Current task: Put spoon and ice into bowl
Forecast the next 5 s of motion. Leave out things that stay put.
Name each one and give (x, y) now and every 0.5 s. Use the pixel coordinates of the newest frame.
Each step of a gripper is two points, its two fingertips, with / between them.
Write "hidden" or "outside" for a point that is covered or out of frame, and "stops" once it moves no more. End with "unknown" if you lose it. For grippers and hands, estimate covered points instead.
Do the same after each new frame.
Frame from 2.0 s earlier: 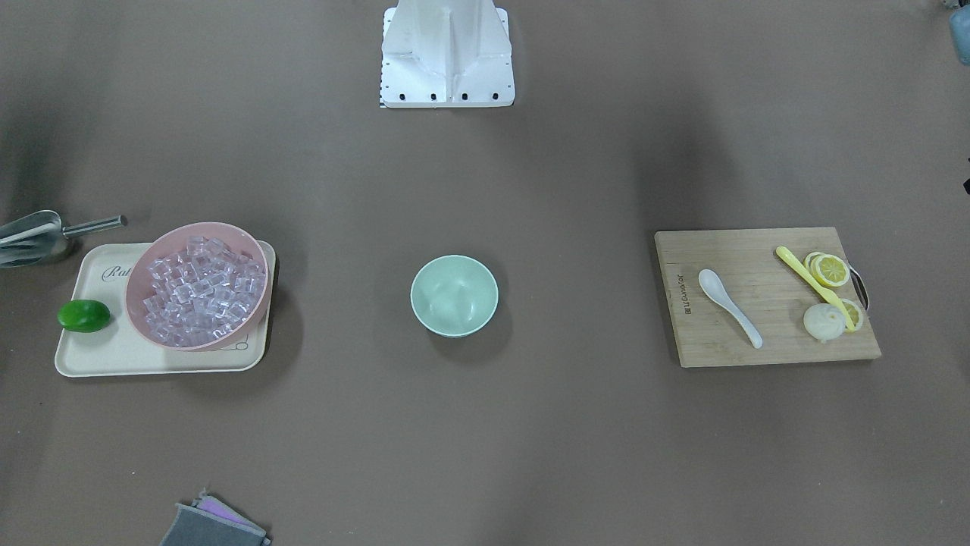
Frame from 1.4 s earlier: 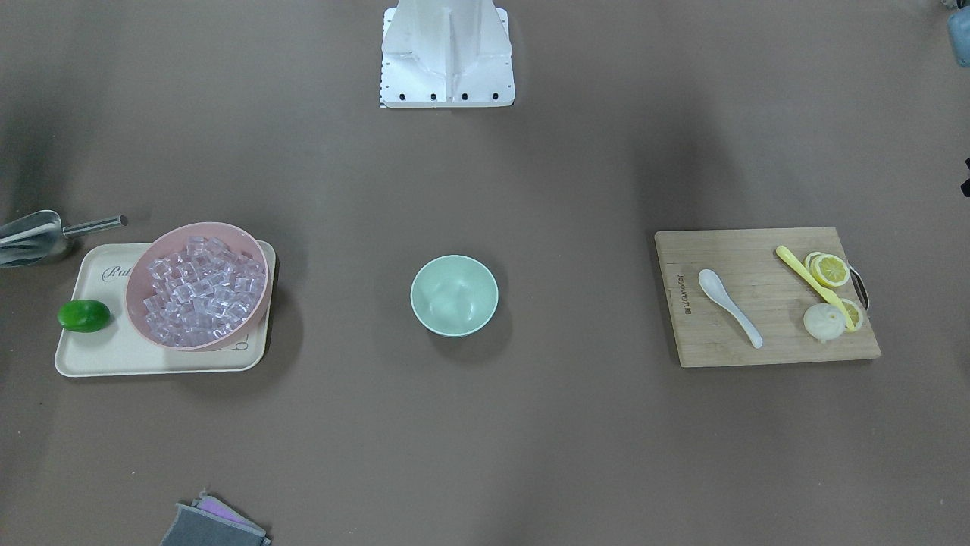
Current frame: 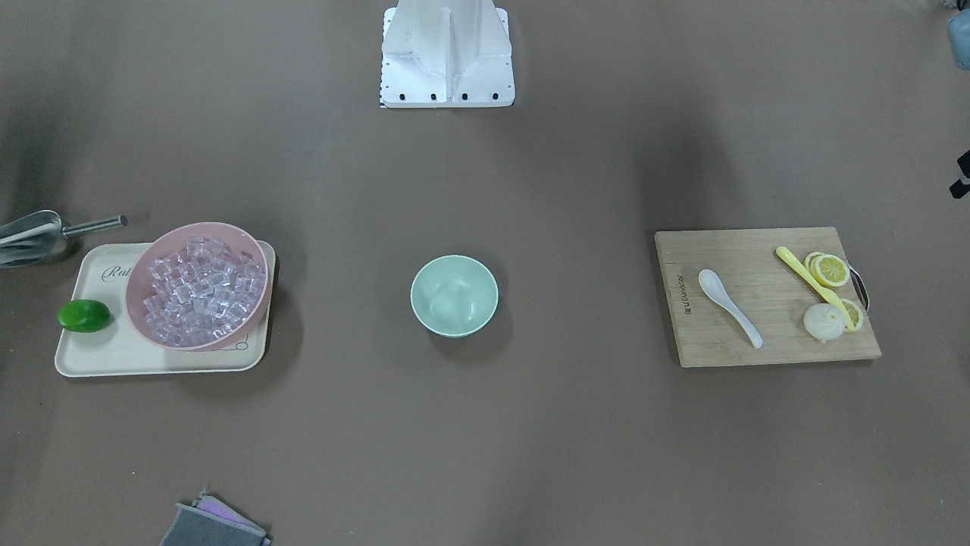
white ceramic spoon: (729, 306) (729, 306) (729, 306) (729, 306) (729, 306) (729, 306) (729, 306) (734, 302) (704, 297) (599, 293) (495, 290)
robot's left gripper: outside/(956, 196) outside/(951, 199) (965, 232)/(908, 223) (862, 264)/(811, 266) (795, 296)/(744, 302) (767, 306)/(721, 313) (751, 306)/(718, 312) (740, 308)/(725, 311) (714, 306)/(710, 306) (604, 296)/(601, 296) (491, 293)/(488, 293)
robot's right gripper: outside outside outside outside (19, 272)/outside (76, 277)/(10, 295) (88, 278)/(22, 296) (87, 277)/(21, 295) (87, 276)/(21, 294) (111, 276)/(43, 295) (129, 276)/(61, 295)

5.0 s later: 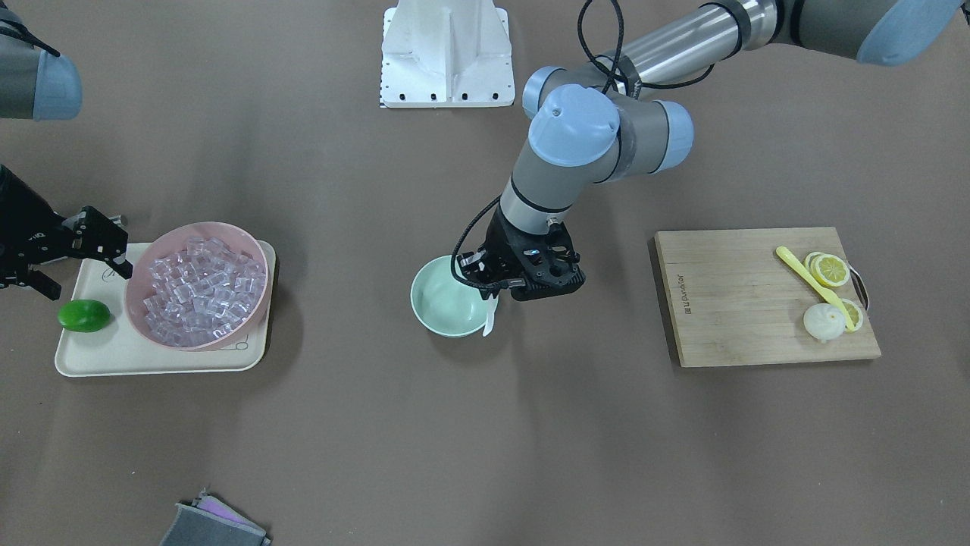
white ceramic spoon: (490, 290) (476, 300) (463, 310) (456, 315) stops
robot's left gripper: (490, 293)/(486, 294) (480, 296)/(465, 298) (525, 276)/(471, 281) (580, 265)/(527, 267) (587, 265)/(534, 267) (589, 266)/(536, 269) (592, 267)/(539, 270) (592, 267)/(539, 270) (594, 267)/(542, 271) stops
robot's right gripper: (129, 276)/(61, 295) (129, 274)/(61, 293) (147, 273)/(81, 292) (186, 270)/(128, 288) (197, 273)/(146, 289) (203, 280)/(153, 295) (206, 286)/(158, 301) (204, 287)/(158, 300) (207, 285)/(163, 298) (204, 288)/(169, 297) (201, 290)/(179, 296)

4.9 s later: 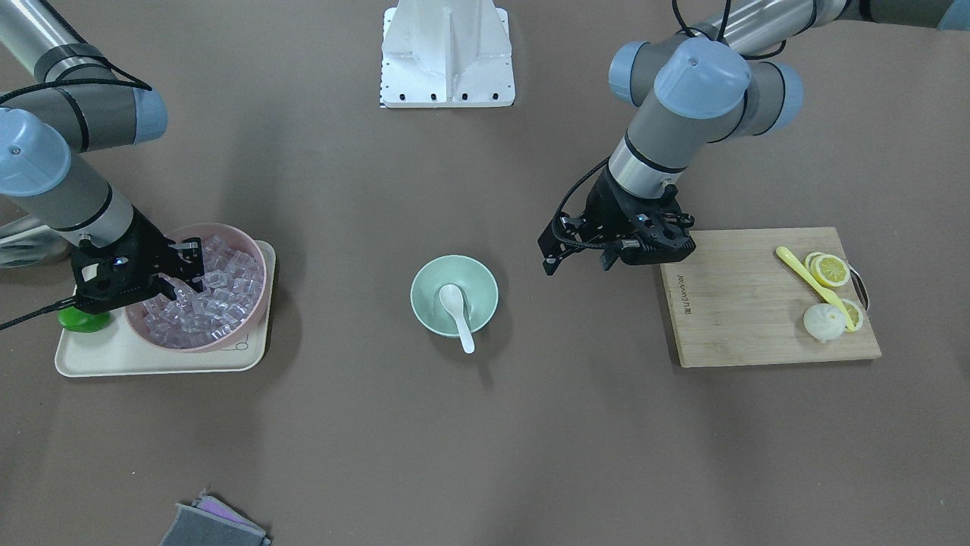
clear ice cube: (186, 291) (189, 292) (230, 288) (350, 274) (410, 274) (436, 283) (462, 291) stops
robot's left gripper: (600, 267)/(548, 270) (600, 267)/(548, 270) (601, 263)/(550, 266) (646, 250)/(594, 249) (693, 256)/(640, 253) (699, 258)/(646, 256) (758, 266)/(704, 266) (945, 256)/(882, 250) outside/(959, 221) outside/(960, 203) outside/(950, 178)
robot's right gripper: (201, 290)/(177, 296) (203, 289)/(185, 295) (219, 291)/(200, 297) (358, 276)/(340, 279) (456, 272)/(437, 274) (467, 267)/(416, 273) (324, 303)/(263, 312) (67, 309)/outside outside outside outside

